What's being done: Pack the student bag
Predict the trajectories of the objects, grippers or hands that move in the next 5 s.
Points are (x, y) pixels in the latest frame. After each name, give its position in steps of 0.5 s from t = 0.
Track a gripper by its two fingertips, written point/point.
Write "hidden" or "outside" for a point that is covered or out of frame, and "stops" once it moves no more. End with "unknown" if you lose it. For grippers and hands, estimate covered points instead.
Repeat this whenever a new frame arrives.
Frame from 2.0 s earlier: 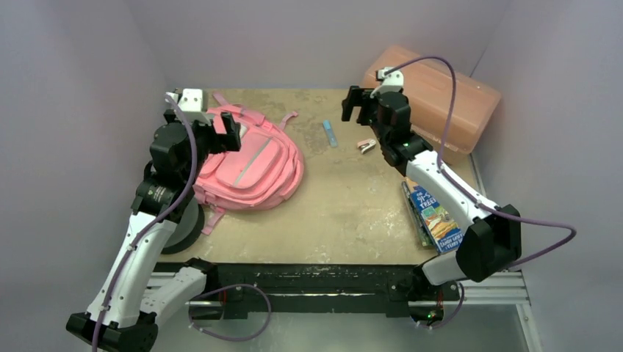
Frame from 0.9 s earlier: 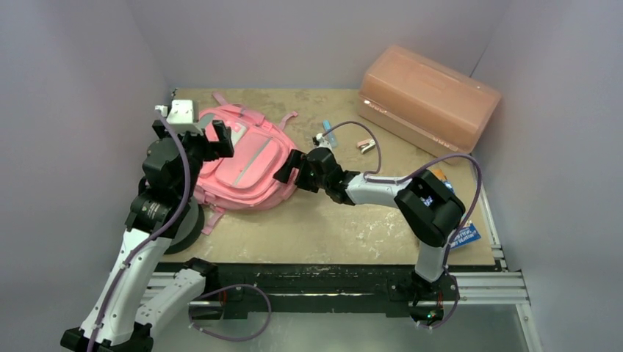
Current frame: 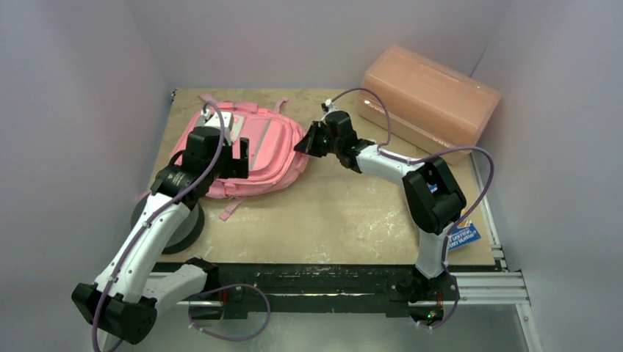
robot's left gripper: (215, 161)/(246, 163) (218, 170)/(247, 170) (198, 166)/(229, 163) (200, 166)/(231, 163) (200, 166)/(231, 163) (200, 166)/(231, 164) (200, 166)/(231, 164) (204, 167)/(235, 164) (218, 190)/(237, 178) (232, 188)/(240, 179) (238, 175)/(239, 175)
robot's right gripper: (294, 148)/(294, 148) (289, 142)/(305, 140) (238, 197)/(246, 196) (234, 197)/(241, 198) (230, 198)/(237, 198) (230, 199)/(239, 199) (230, 196)/(237, 197) (238, 199)/(238, 199) (240, 199)/(243, 199) (238, 204)/(244, 202) (241, 203)/(248, 200)

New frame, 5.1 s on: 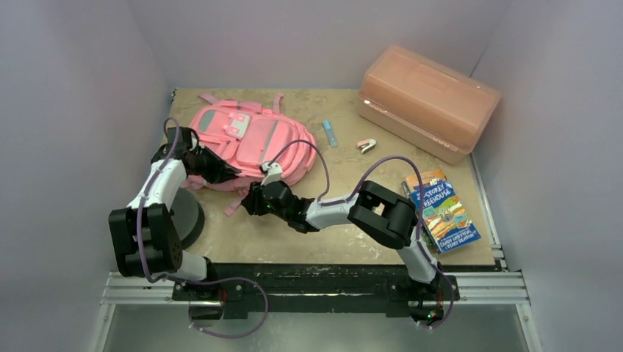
robot's left gripper: (239, 173)/(240, 173) (240, 169)/(241, 168) (240, 167)/(240, 166) (239, 167)/(240, 166) (239, 167)/(239, 166) (238, 167)/(239, 166) (240, 168)/(240, 168) (238, 169)/(238, 168) (236, 173)/(237, 173) (230, 176)/(230, 175) (227, 178)/(227, 177)
robot's right gripper: (242, 201)/(249, 199) (244, 191)/(252, 188) (240, 184)/(247, 182) (241, 181)/(243, 181) (238, 182)/(243, 180) (242, 181)/(242, 181) (243, 182)/(245, 182) (241, 179)/(241, 179) (246, 184)/(246, 184) (271, 192)/(271, 192) (285, 189)/(285, 189)

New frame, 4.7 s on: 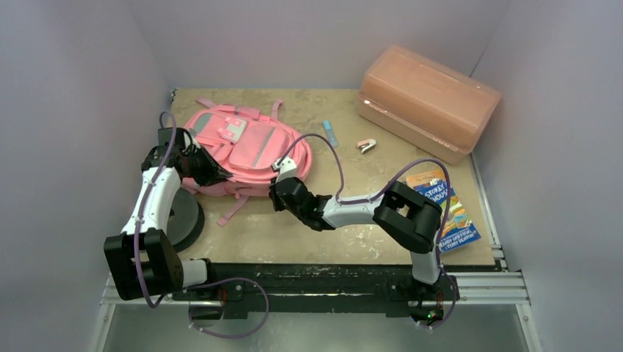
pink backpack: (244, 152) (245, 156) (244, 159) (239, 159) (237, 161) (237, 163) (238, 165) (240, 167) (242, 171) stops
robot's left gripper: (229, 176)/(230, 176) (225, 181)/(226, 180) (237, 174)/(257, 175) (264, 193)/(275, 203) (266, 192)/(269, 194) (252, 188)/(252, 188) (252, 180)/(263, 188) (284, 173)/(297, 182) (278, 173)/(278, 173) (260, 171)/(260, 171) (264, 172)/(264, 172)
robot's right gripper: (271, 192)/(271, 192) (292, 193)/(292, 193) (281, 199)/(281, 199) (279, 201)/(279, 201) (281, 200)/(281, 200) (301, 172)/(301, 172) (304, 170)/(304, 170) (302, 172)/(302, 172) (302, 168)/(302, 168) (302, 150)/(302, 150) (300, 140)/(300, 140)

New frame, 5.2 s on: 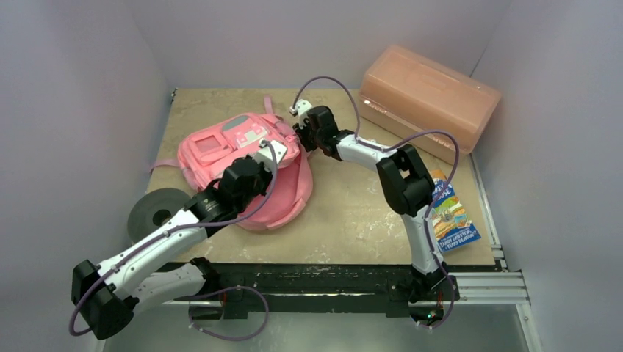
pink backpack: (246, 170) (229, 155) stops
robot's left gripper: (267, 168)/(267, 168) (263, 155)/(263, 155) (269, 161)/(280, 160) (280, 165)/(296, 163) (289, 165)/(304, 164) (296, 169)/(311, 169) (302, 174)/(317, 174) (328, 189)/(340, 191) (341, 203)/(352, 205) (364, 219)/(374, 218) (365, 217)/(379, 217)
robot's right gripper: (302, 140)/(307, 137) (328, 145)/(345, 143) (411, 163)/(432, 182) (469, 188)/(476, 218) (466, 207)/(468, 236) (470, 207)/(474, 236) (462, 184)/(476, 210) (445, 186)/(463, 209) (449, 183)/(466, 207) (432, 180)/(449, 202) (452, 182)/(466, 206)

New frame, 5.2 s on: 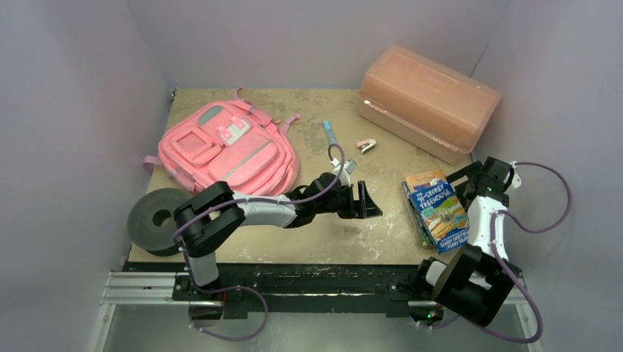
blue Treehouse book: (444, 216) (439, 217) (434, 218) (411, 201) (327, 154) (255, 128) (261, 134) (266, 143) (269, 157) (271, 170) (286, 163)
orange picture book: (431, 201) (428, 200) (425, 199) (417, 190) (412, 183) stops
robot's left gripper: (366, 213)/(381, 214) (382, 211)/(396, 210) (394, 218)/(404, 215) (387, 209)/(390, 208) (310, 141)/(314, 142) (242, 147)/(247, 150) (246, 147)/(250, 151) (257, 153)/(261, 156) (257, 152)/(271, 167) (225, 137)/(250, 147) (231, 141)/(258, 150)
robot's right gripper: (451, 182)/(465, 206) (425, 180)/(441, 202) (423, 181)/(440, 203) (423, 169)/(445, 187) (376, 124)/(402, 133) (321, 128)/(335, 141) (266, 131)/(283, 148) (255, 125)/(274, 144) (259, 142)/(276, 155) (280, 171)/(290, 178) (286, 169)/(290, 172)

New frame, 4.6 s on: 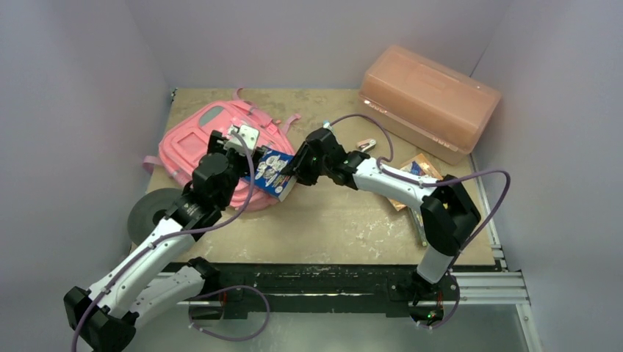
pink backpack: (229, 156) (229, 156) (229, 156) (229, 156) (229, 156) (228, 157) (229, 159) (230, 160) (231, 161) (233, 163) (252, 166)
blue Treehouse book: (271, 172) (290, 161) (337, 132) (331, 150) (315, 162) (286, 187) hidden hidden hidden hidden hidden
robot's left gripper: (227, 138)/(251, 147) (237, 141)/(264, 151) (270, 168)/(285, 177) (272, 179)/(278, 183) (270, 175)/(270, 175) (253, 148)/(253, 148) (251, 147)/(251, 147) (254, 146)/(254, 146) stops
robot's right gripper: (282, 171)/(289, 176) (296, 162)/(300, 165) (349, 136)/(355, 137) (341, 155)/(347, 155) (330, 163)/(335, 164) (300, 192)/(302, 194) (272, 157)/(273, 161) (250, 153)/(253, 157) (239, 148)/(241, 151) (241, 149)/(252, 160) (267, 173)/(286, 176)

